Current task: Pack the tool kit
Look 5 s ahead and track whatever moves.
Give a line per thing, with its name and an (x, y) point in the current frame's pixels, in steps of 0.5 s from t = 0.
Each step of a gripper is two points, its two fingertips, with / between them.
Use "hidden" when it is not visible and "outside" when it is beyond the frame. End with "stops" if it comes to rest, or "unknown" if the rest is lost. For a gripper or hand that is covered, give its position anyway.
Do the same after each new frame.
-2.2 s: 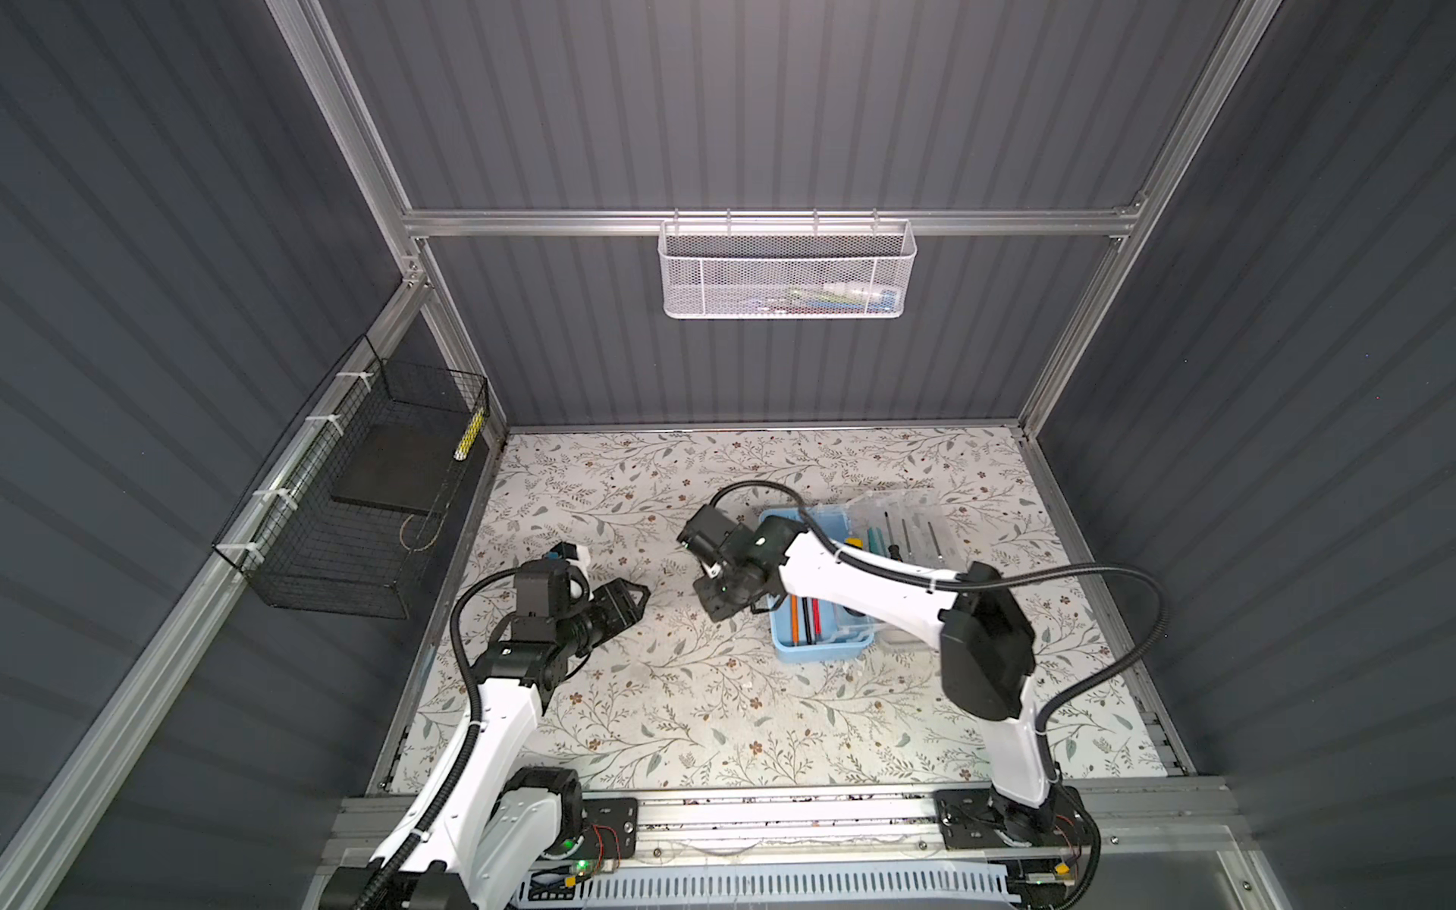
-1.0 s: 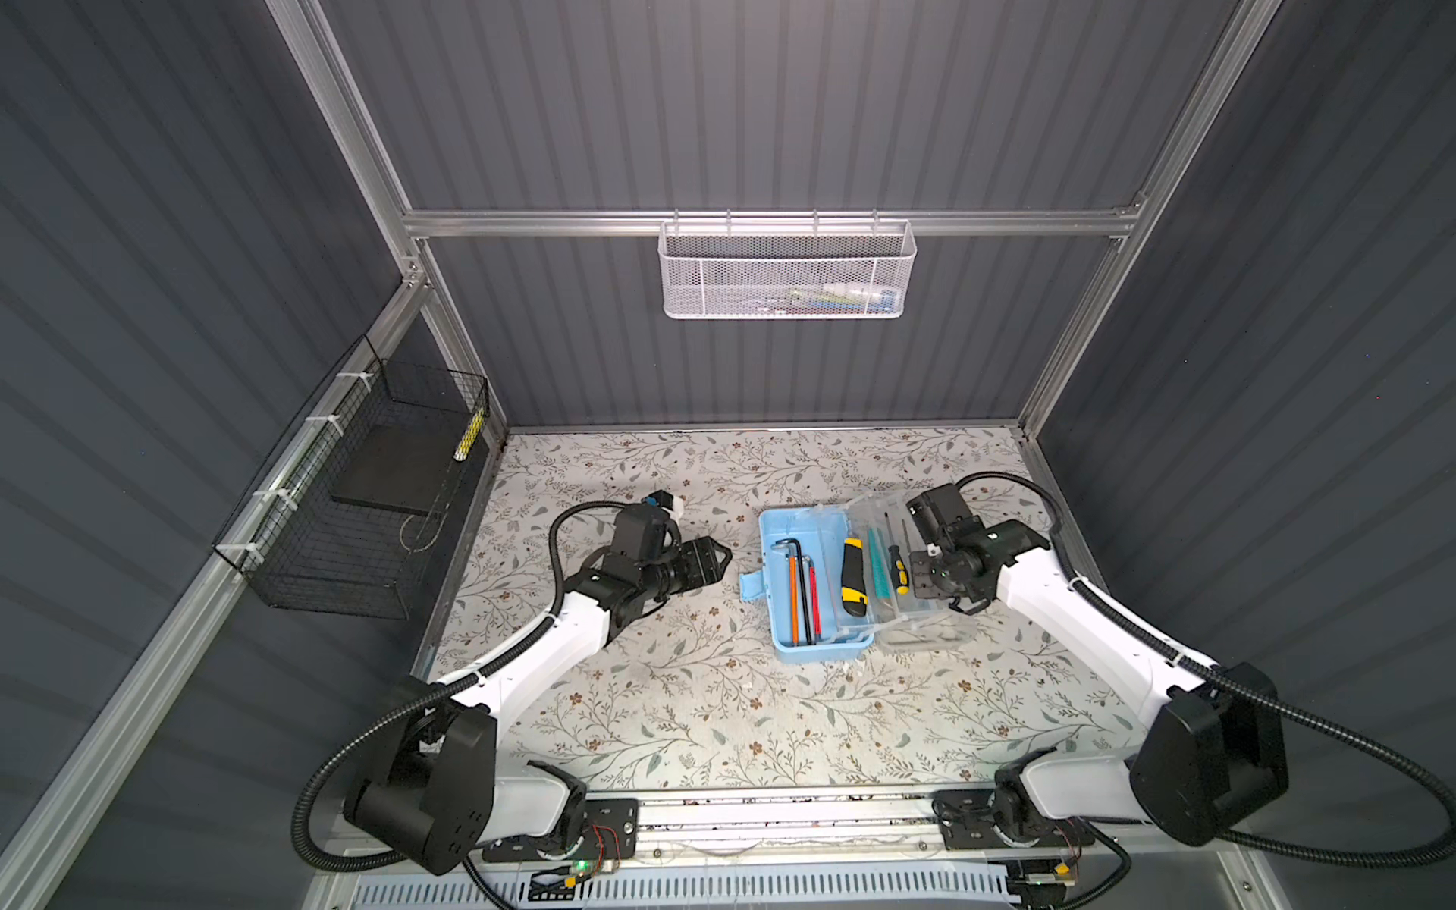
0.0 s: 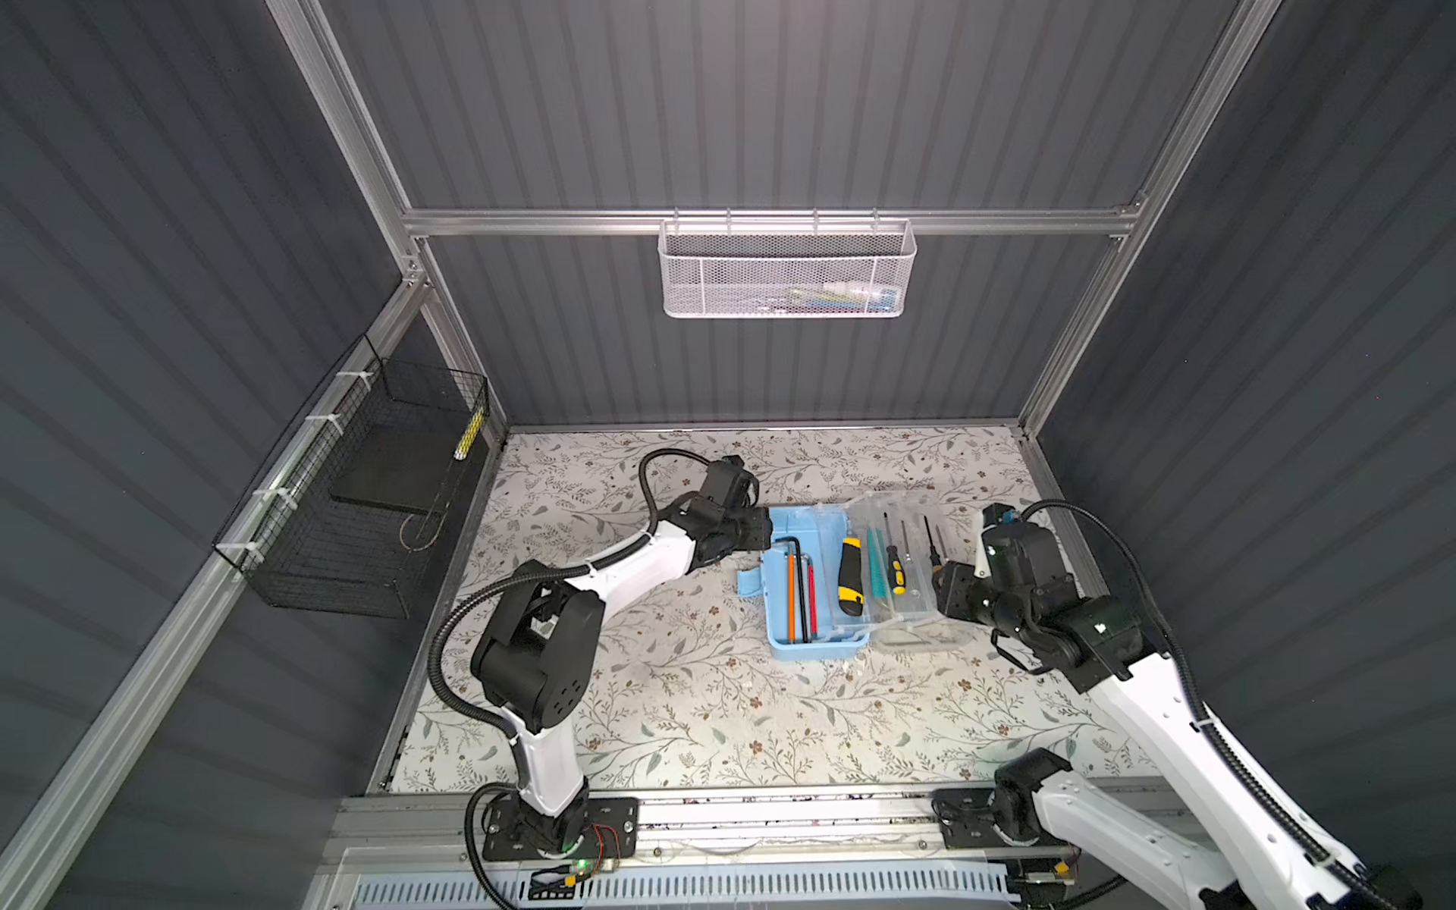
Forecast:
blue toolbox with clear lid: (853, 578) (853, 578) (852, 578) (835, 578) (824, 578) stops
robot's left gripper: (742, 525)/(770, 524) (753, 511)/(773, 512) (763, 518)/(769, 518) (747, 522)/(751, 522) (720, 526)/(723, 525) (720, 526)/(724, 525) (721, 526)/(724, 525) (720, 524)/(724, 523) (731, 528)/(734, 527) stops
robot's right gripper: (934, 576)/(961, 581) (942, 602)/(969, 609) (943, 604)/(969, 613) (972, 593)/(991, 608) (943, 619)/(958, 633) (929, 614)/(942, 624) (918, 618)/(927, 624) (918, 616)/(920, 617) (932, 589)/(934, 589) (886, 561)/(889, 560) (817, 562)/(842, 558)

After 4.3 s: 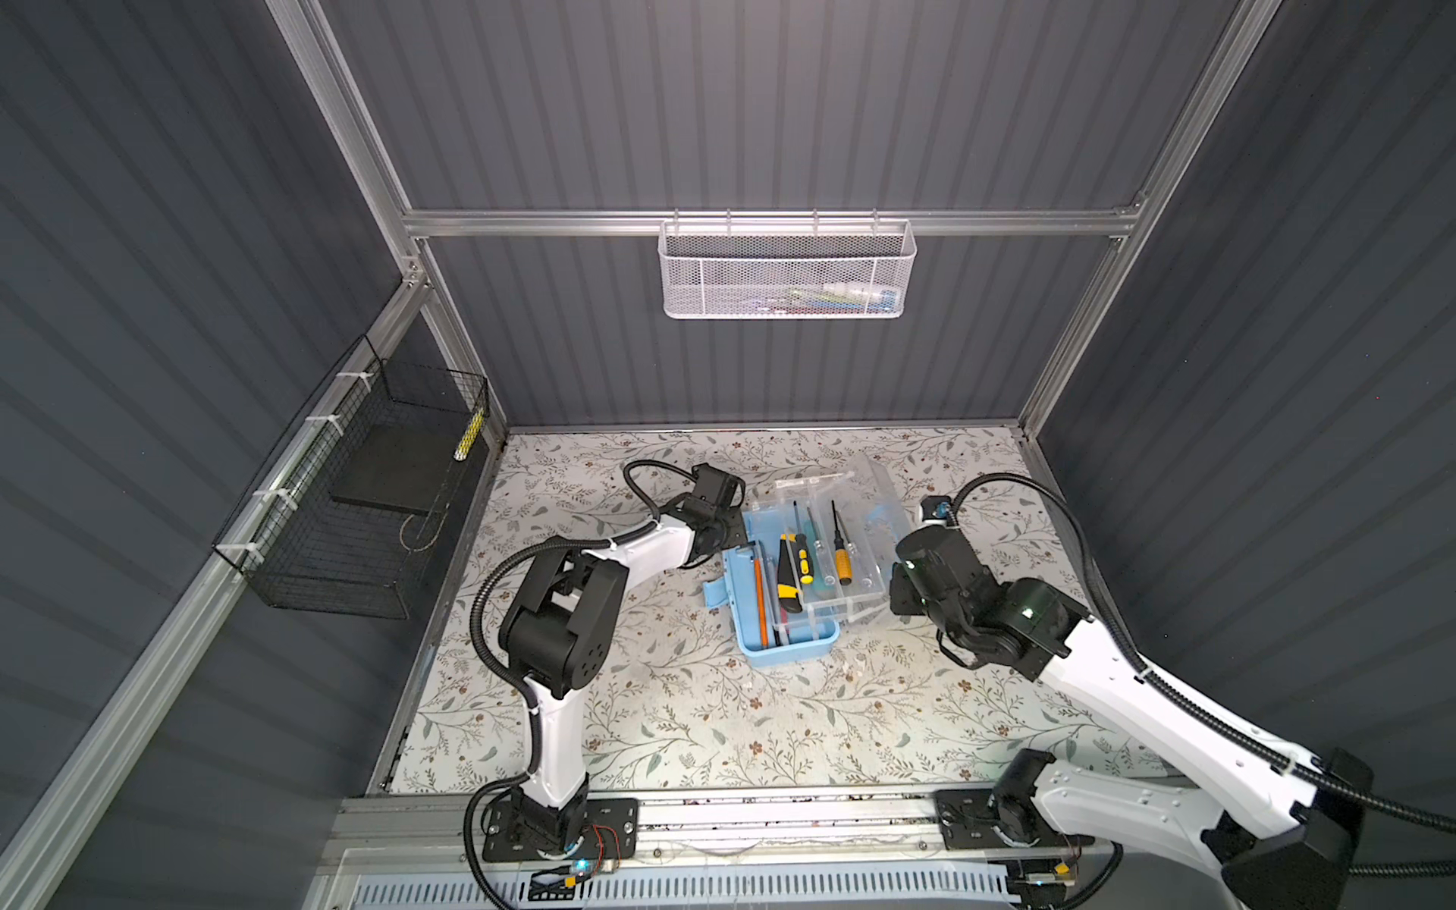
robot's right gripper: (905, 566)/(909, 566) (860, 560)/(866, 559) (794, 558)/(823, 552) (930, 539)/(960, 548) (942, 611)/(968, 627) (936, 612)/(960, 629) (942, 609)/(966, 627) (945, 617)/(968, 635) (924, 636)/(942, 650) (921, 636)/(929, 643) (926, 635)/(929, 637)

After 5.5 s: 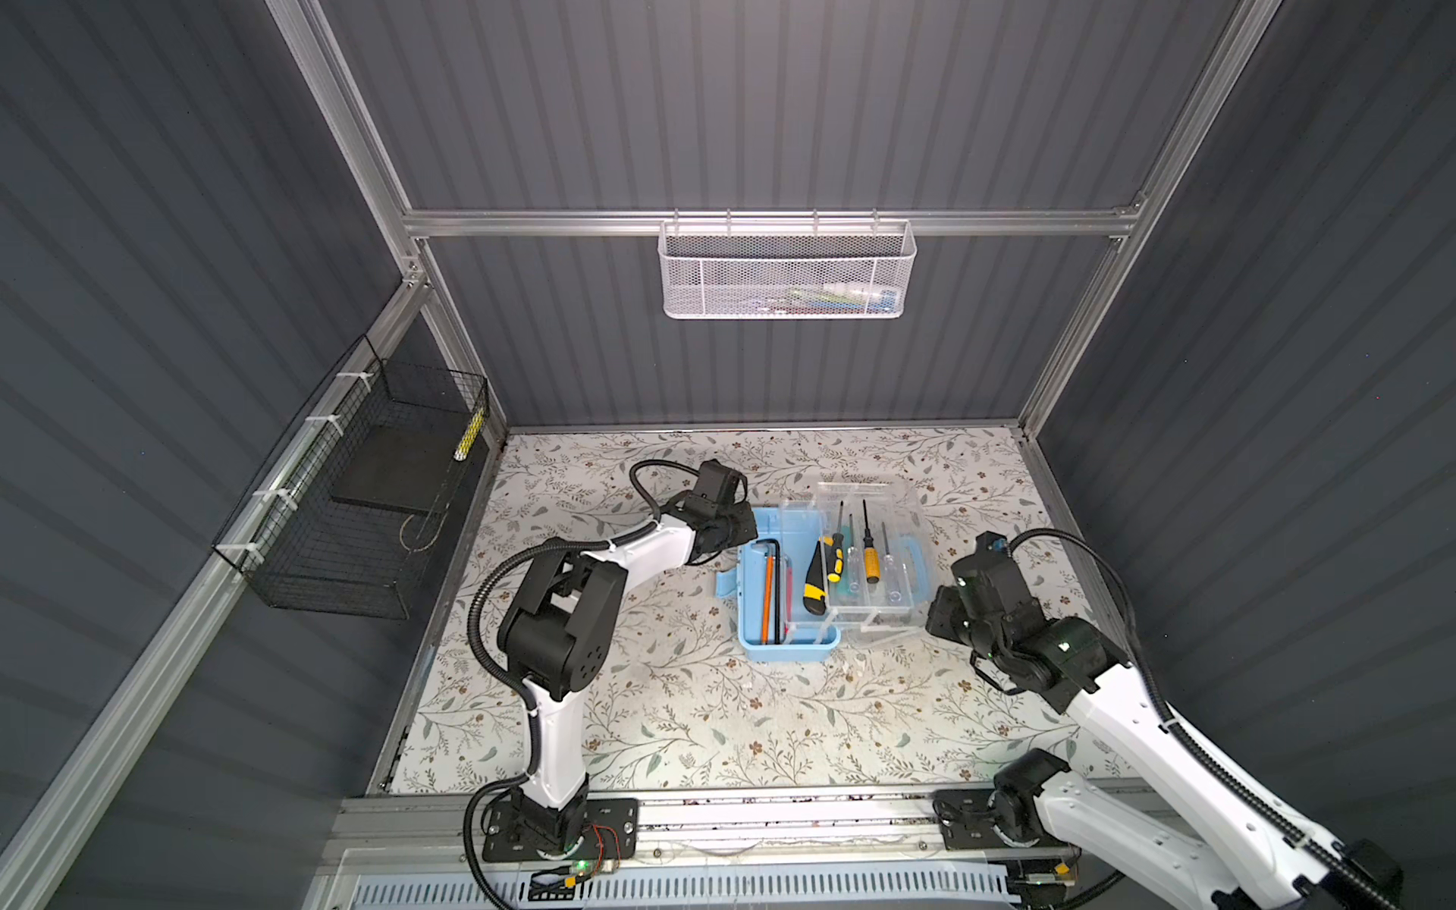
robot's left gripper: (747, 523)/(750, 523) (745, 520)/(748, 519) (745, 519)/(748, 518) (755, 524)/(757, 523) (739, 520)/(759, 512) (708, 511)/(734, 502) (695, 564)/(726, 557) (698, 574)/(726, 567) (702, 592)/(724, 584) (725, 591)/(735, 584) (733, 590)/(740, 584)
robot's right gripper: (938, 599)/(942, 601) (892, 566)/(896, 566) (826, 566)/(831, 565) (757, 579)/(782, 571) (794, 569)/(818, 566) (792, 571)/(815, 569) (794, 580)/(816, 577) (800, 581)/(820, 580) stops

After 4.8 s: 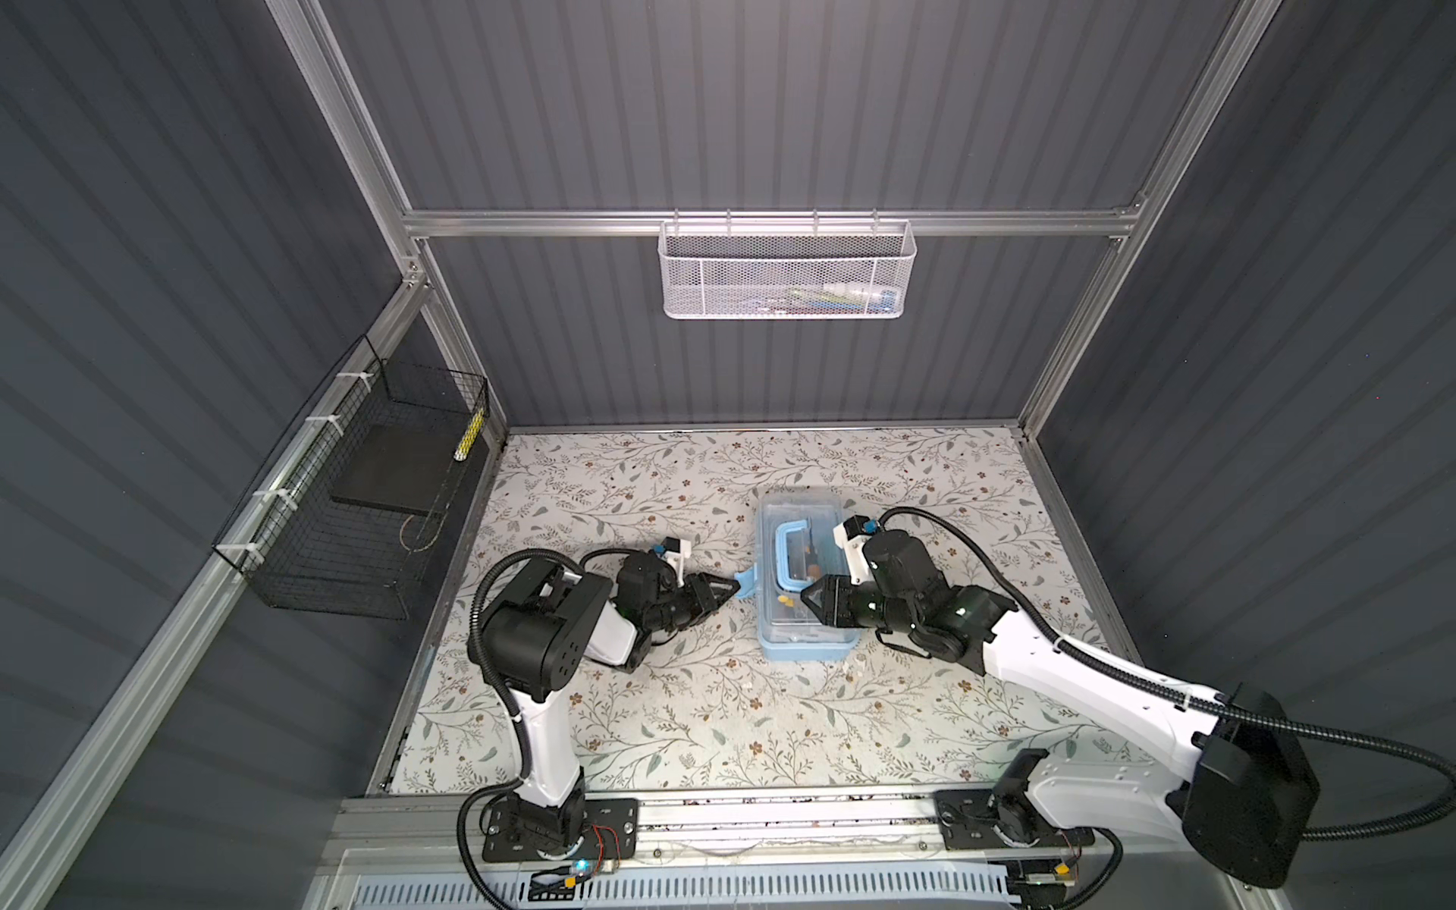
robot's left gripper: (730, 589)/(739, 583) (736, 586)/(743, 580) (741, 582)/(745, 578) (741, 581)/(744, 578) (739, 577)/(741, 575) (737, 577)/(740, 574) (736, 572)/(740, 569) (737, 565)/(742, 562) (743, 566)/(753, 561) stops

